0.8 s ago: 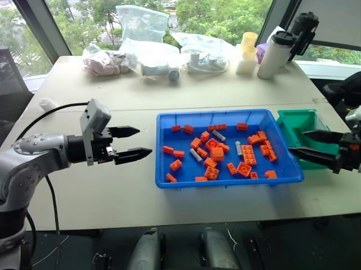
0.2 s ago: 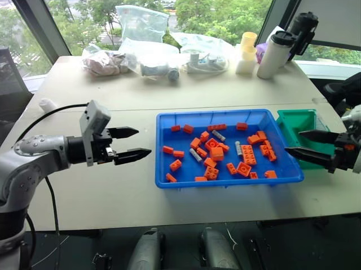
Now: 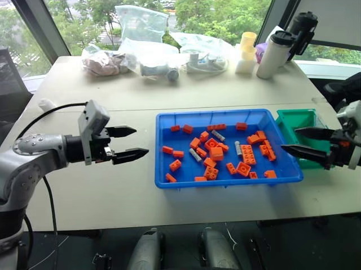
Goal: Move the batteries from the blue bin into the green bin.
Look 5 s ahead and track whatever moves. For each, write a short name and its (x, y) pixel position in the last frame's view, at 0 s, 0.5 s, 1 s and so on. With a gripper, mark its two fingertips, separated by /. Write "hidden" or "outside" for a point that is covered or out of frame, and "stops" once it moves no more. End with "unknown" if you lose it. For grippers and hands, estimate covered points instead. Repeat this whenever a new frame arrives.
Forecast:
gray battery: (196, 155) (195, 155) (195, 155) (195, 155) (207, 130) (245, 104) (314, 115) (305, 142) hidden hidden hidden
left gripper: (136, 130)/(149, 151) (139, 129)/(145, 155) (142, 142)/(150, 167) (144, 139)/(153, 163) (153, 128)/(163, 153) (168, 119)/(178, 143) (184, 119)/(191, 144) (178, 120)/(186, 144) (168, 116)/(178, 140) (159, 112)/(170, 136) (158, 112)/(170, 135)
right gripper: (294, 130)/(280, 146) (215, 125)/(205, 142) (196, 148)/(186, 165) (197, 150)/(186, 166) (209, 127)/(201, 136) (246, 104)/(242, 108) (314, 115)/(310, 119) (307, 126)/(303, 129) (267, 124)/(258, 129) (227, 121)/(212, 129) (220, 129)/(213, 133)

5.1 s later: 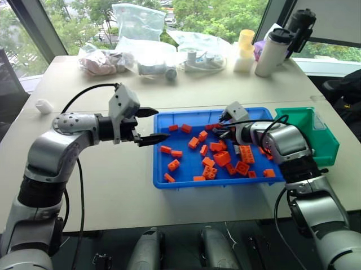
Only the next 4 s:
gray battery: (218, 133) (239, 109) (302, 116) hidden hidden hidden hidden hidden hidden
gray battery: (237, 148) (240, 148) (236, 147) (235, 147) (236, 147) (237, 147) (242, 145) (273, 142) (303, 139)
large orange eight-stud brick: (246, 154) (249, 154) (246, 153) (245, 153) (246, 153) (249, 154) (257, 157) stops
left gripper: (159, 112)/(171, 135) (167, 111)/(178, 134) (188, 119)/(196, 145) (187, 119)/(194, 144) (181, 123)/(188, 149) (179, 129)/(185, 155) (180, 127)/(186, 153) (187, 119)/(194, 145) (195, 111)/(201, 137)
right gripper: (218, 130)/(214, 133) (240, 108)/(236, 112) (302, 116)/(297, 119) (294, 105)/(280, 112) (264, 118)/(247, 128) (241, 140)/(228, 149) (242, 141)/(237, 144) (272, 130)/(265, 133) (302, 120)/(294, 122)

